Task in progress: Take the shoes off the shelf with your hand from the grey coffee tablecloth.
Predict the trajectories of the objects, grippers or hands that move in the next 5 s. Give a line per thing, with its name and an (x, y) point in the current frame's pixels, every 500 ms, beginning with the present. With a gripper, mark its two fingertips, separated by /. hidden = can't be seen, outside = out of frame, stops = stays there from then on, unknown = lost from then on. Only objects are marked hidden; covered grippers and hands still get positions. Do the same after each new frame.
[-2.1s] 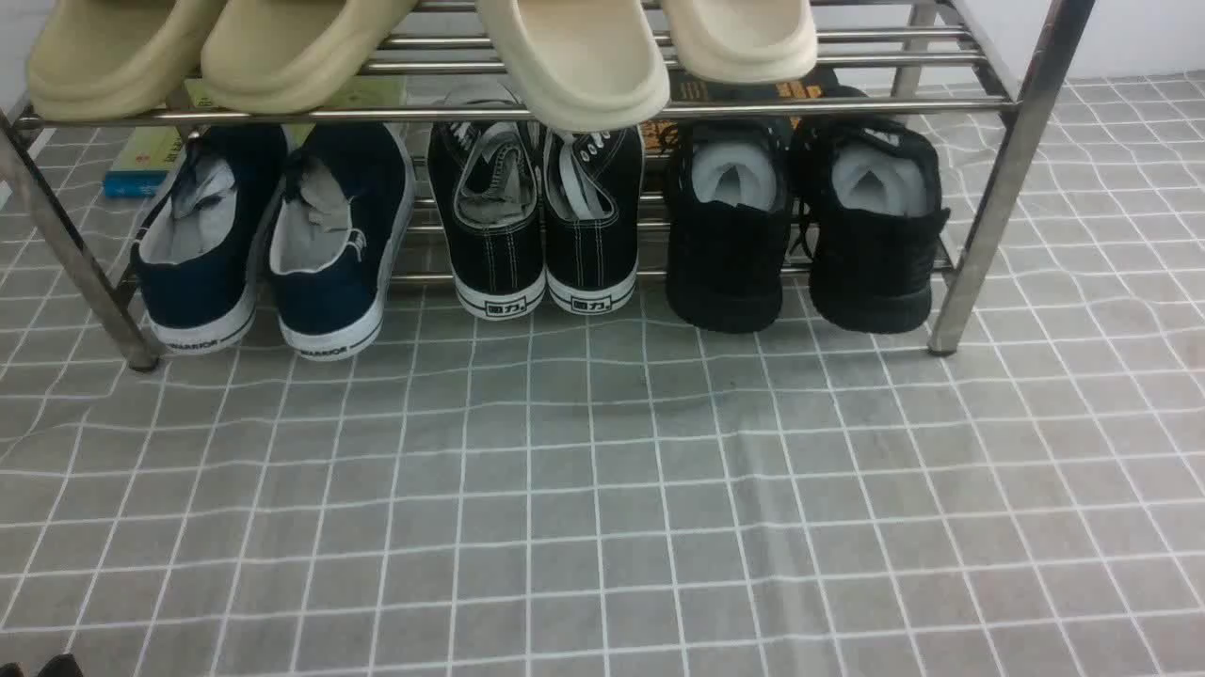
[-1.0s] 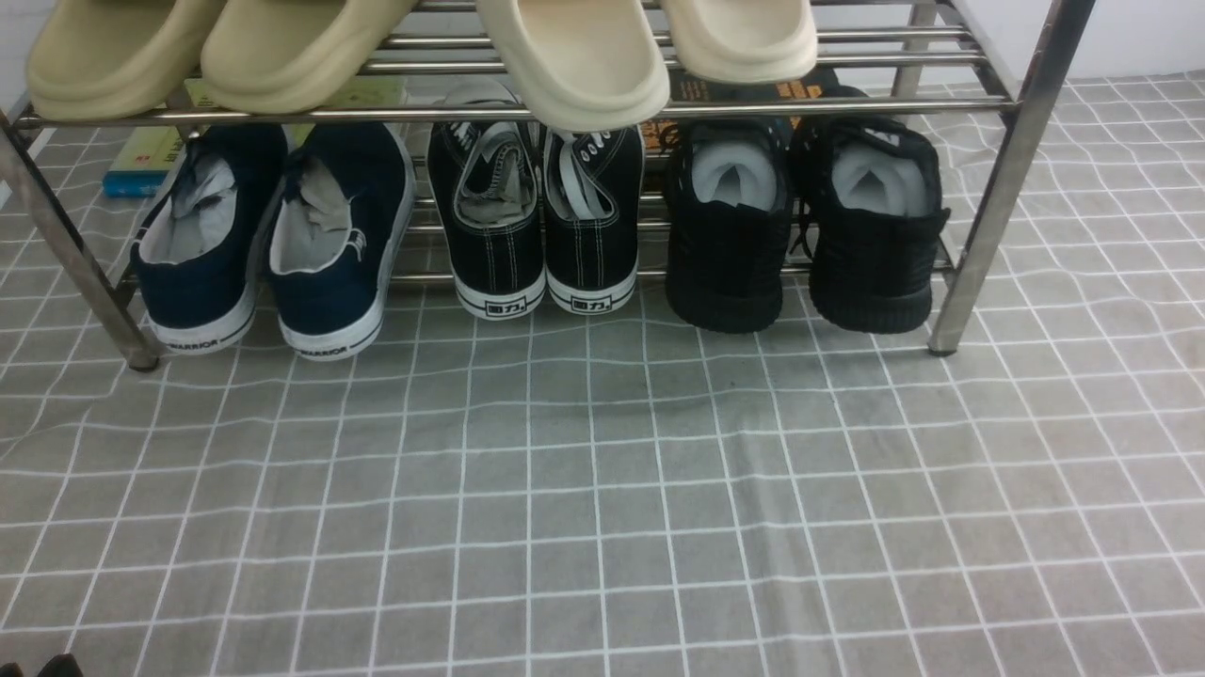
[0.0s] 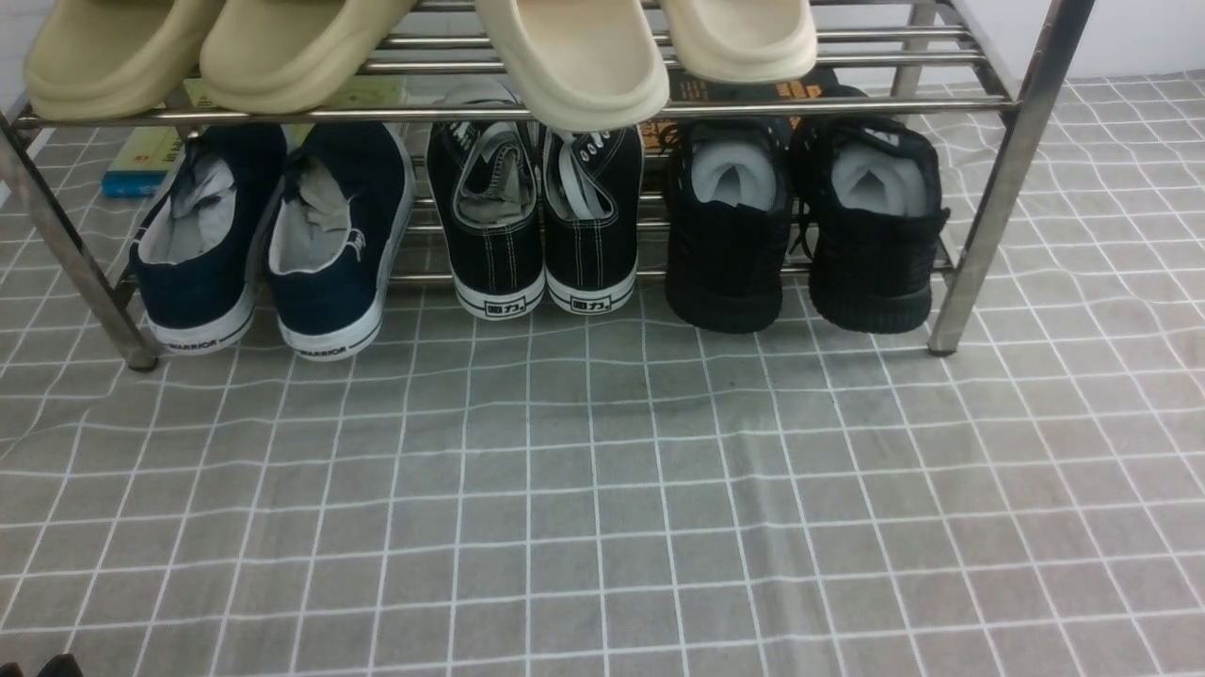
black knit sneaker: (727, 214) (727, 214) (727, 214) (727, 217) (737, 244) (763, 301) (736, 444) (761, 418) (734, 456) (719, 489) (719, 489)
robot's right gripper: outside (895, 388)/(932, 380) (701, 242)/(759, 201) (671, 264)/(722, 225) (718, 263)/(721, 261) (748, 312)/(751, 310) (711, 443)/(714, 439) (739, 442)/(741, 437) (709, 506)/(719, 482) (784, 300)/(840, 248) (818, 231)/(878, 201)

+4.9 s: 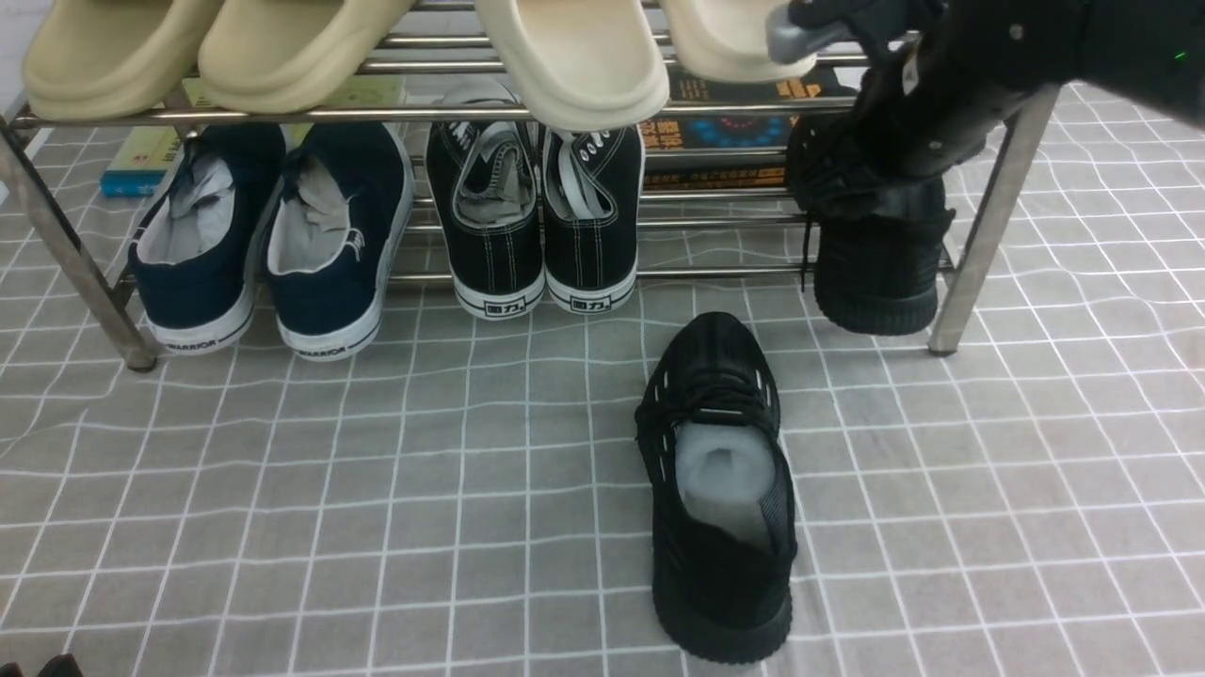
black knit sneaker: (868, 214) (892, 316) (917, 418) (900, 443) (883, 469) stops
robot's right gripper: (822, 205)/(885, 174) (880, 318)/(882, 317) (886, 496)/(888, 495) (837, 549)/(876, 535) (891, 513)/(981, 492) (1013, 434)/(1111, 411) outside outside outside outside outside

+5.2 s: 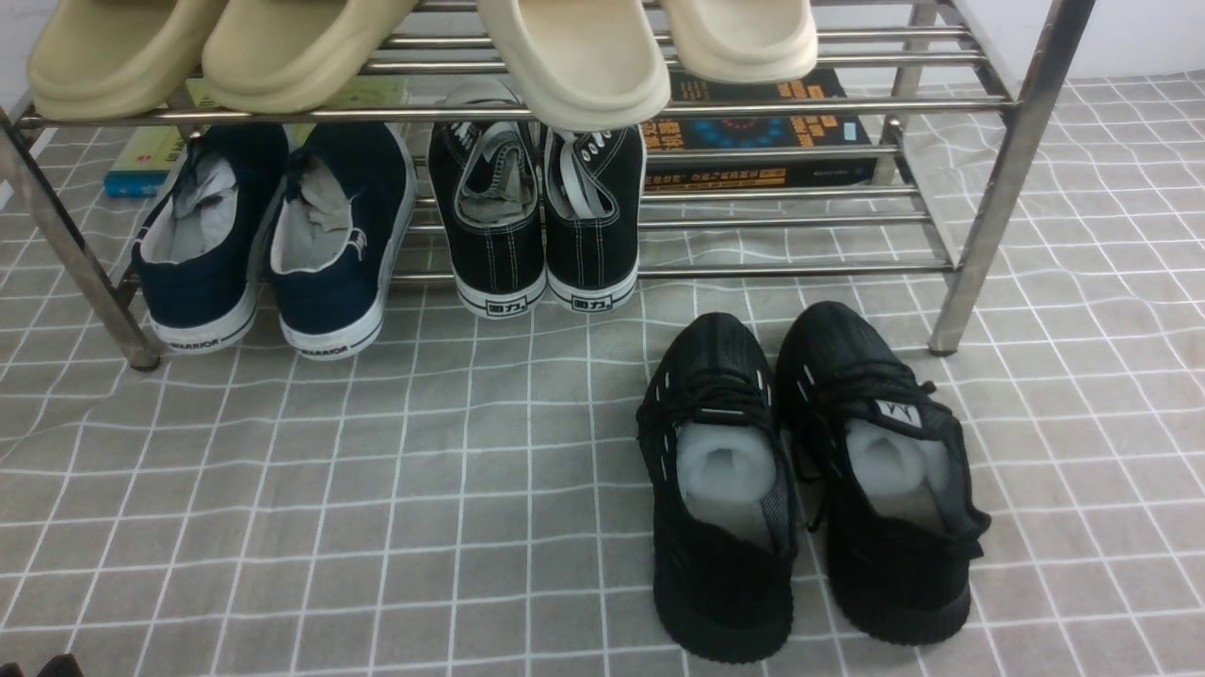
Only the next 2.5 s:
robot's right gripper: outside (1185, 624)/(1191, 619) outside outside stops

